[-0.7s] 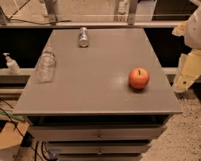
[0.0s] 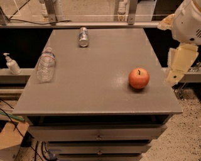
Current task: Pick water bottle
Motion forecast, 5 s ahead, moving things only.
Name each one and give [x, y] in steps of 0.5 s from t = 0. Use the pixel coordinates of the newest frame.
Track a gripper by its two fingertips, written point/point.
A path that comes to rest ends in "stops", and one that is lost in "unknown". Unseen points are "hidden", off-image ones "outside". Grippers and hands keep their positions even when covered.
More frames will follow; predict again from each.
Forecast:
robot gripper: [169, 85]/[158, 27] [155, 80]/[138, 28] [141, 75]/[117, 28] [122, 69]/[91, 28] [109, 66]/[75, 28] [102, 64]/[67, 28] [87, 60]/[49, 30] [76, 57]/[36, 31] [74, 60]/[35, 34] [72, 65]/[35, 40] [72, 70]/[36, 47]

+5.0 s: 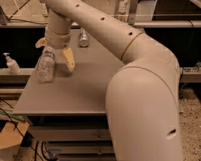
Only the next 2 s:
clear plastic water bottle: [46, 65] [46, 65] [47, 65] [46, 63] [43, 58]
robot gripper: [72, 70]/[36, 47] [68, 72]/[35, 54] [62, 71]/[37, 58] [56, 68]/[40, 58] [54, 61]/[41, 53]

